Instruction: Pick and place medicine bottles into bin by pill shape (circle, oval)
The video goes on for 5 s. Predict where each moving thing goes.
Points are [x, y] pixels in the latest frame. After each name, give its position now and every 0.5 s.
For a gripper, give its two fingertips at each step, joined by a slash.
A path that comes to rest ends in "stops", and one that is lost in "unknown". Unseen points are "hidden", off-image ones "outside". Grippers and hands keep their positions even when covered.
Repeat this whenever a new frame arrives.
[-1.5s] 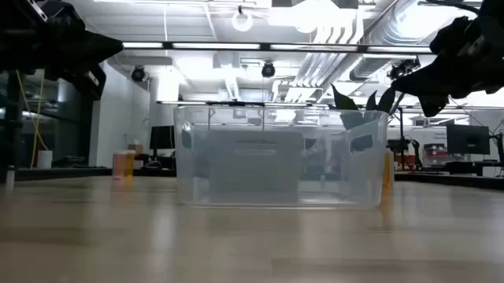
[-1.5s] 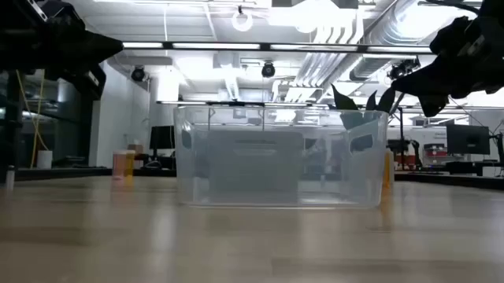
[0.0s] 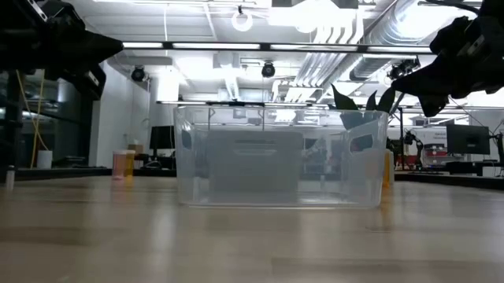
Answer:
robot's left gripper: [122, 46]/[122, 46] [122, 46]/[122, 46] [122, 46]/[122, 46] [122, 46]/[122, 46] [122, 46]/[122, 46] [123, 45]/[123, 45] outside outside outside outside [169, 59]/[172, 55]
robot's right gripper: [391, 88]/[391, 88] [391, 88]/[391, 88] [391, 88]/[391, 88] [391, 88]/[391, 88] [391, 88]/[391, 88] [392, 88]/[391, 88] [391, 88]/[391, 88] [391, 88]/[391, 88] [401, 8]/[401, 8] [347, 13]/[347, 13] [332, 18]/[332, 18]

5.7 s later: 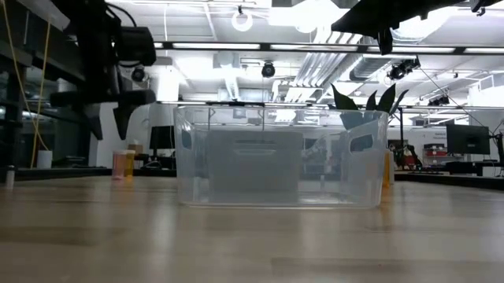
pink medicine bottle: [119, 165] [119, 165] [119, 165] [120, 165] [131, 154] [169, 79] [212, 61] [235, 114] [249, 147] [260, 158] [262, 162]
robot's left gripper: [102, 139]/[122, 139] [108, 154]/[128, 154] [111, 156]/[131, 157] [115, 157]/[129, 157] [121, 153]/[131, 153] [177, 75]/[183, 67] [224, 30]/[220, 18] [234, 128]/[233, 127] [249, 127]/[250, 124] [263, 145]/[265, 142] [264, 148]/[267, 143]

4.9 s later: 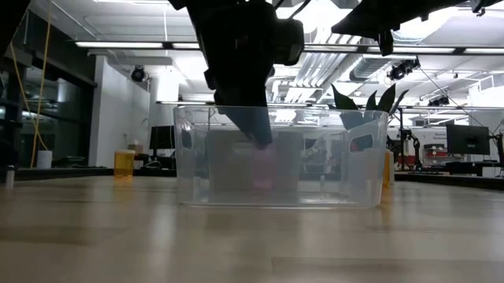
robot's left gripper: [264, 147]/[267, 143] [267, 139]/[272, 129] [261, 28]/[266, 10] outside outside outside outside stops
robot's right gripper: [333, 30]/[333, 30] [332, 30]/[333, 30] [332, 28]/[332, 28] [331, 25]/[331, 25] [331, 19]/[331, 20] outside/[450, 16] outside outside outside outside outside

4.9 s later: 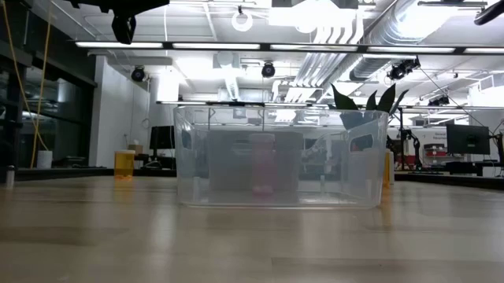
pink medicine bottle: hidden hidden hidden [354, 11] [321, 136] [320, 148] [320, 158] [321, 165] [321, 171] stops
robot's right gripper: outside outside outside outside/[362, 13] [325, 122]/[329, 125] [323, 138]/[332, 140] [313, 139]/[327, 142] [304, 107]/[314, 111] [342, 53]/[349, 54] [385, 47]/[387, 60] [355, 11]/[354, 27]

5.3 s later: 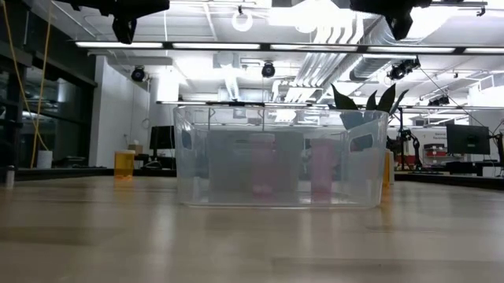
pink medicine bottle: hidden hidden hidden hidden hidden hidden hidden hidden hidden [178, 32] [219, 133]
robot's left gripper: [169, 5]/[169, 4] [167, 8]/[166, 5] [164, 14]/outside [26, 28]/outside outside outside outside outside outside [180, 26]/[171, 15] [223, 121]/[214, 118]
robot's right gripper: [351, 4]/[350, 6] [339, 3]/[339, 4] [339, 2]/[339, 2] [339, 2]/[339, 2] [340, 8]/[340, 8] [341, 10]/[341, 10] [341, 11]/[341, 11] [341, 12]/[341, 12] stops

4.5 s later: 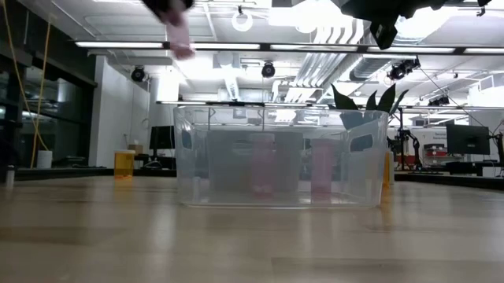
pink medicine bottle: [178, 32] [219, 133] [221, 149] [223, 160] stops
robot's left gripper: [180, 26]/[171, 15] [223, 121]/[214, 118] [231, 146]/[222, 145] [233, 146]/[218, 144] [244, 83]/[231, 71] outside outside outside outside outside outside
robot's right gripper: [342, 13]/[342, 13] [342, 15]/[342, 15] [342, 17]/[342, 17] [342, 17]/[342, 17] [342, 17]/[342, 17] [342, 15]/[342, 15] [341, 11]/[341, 11] outside [348, 64]/[358, 72] [381, 124]/[403, 125] [369, 143]/[390, 147]

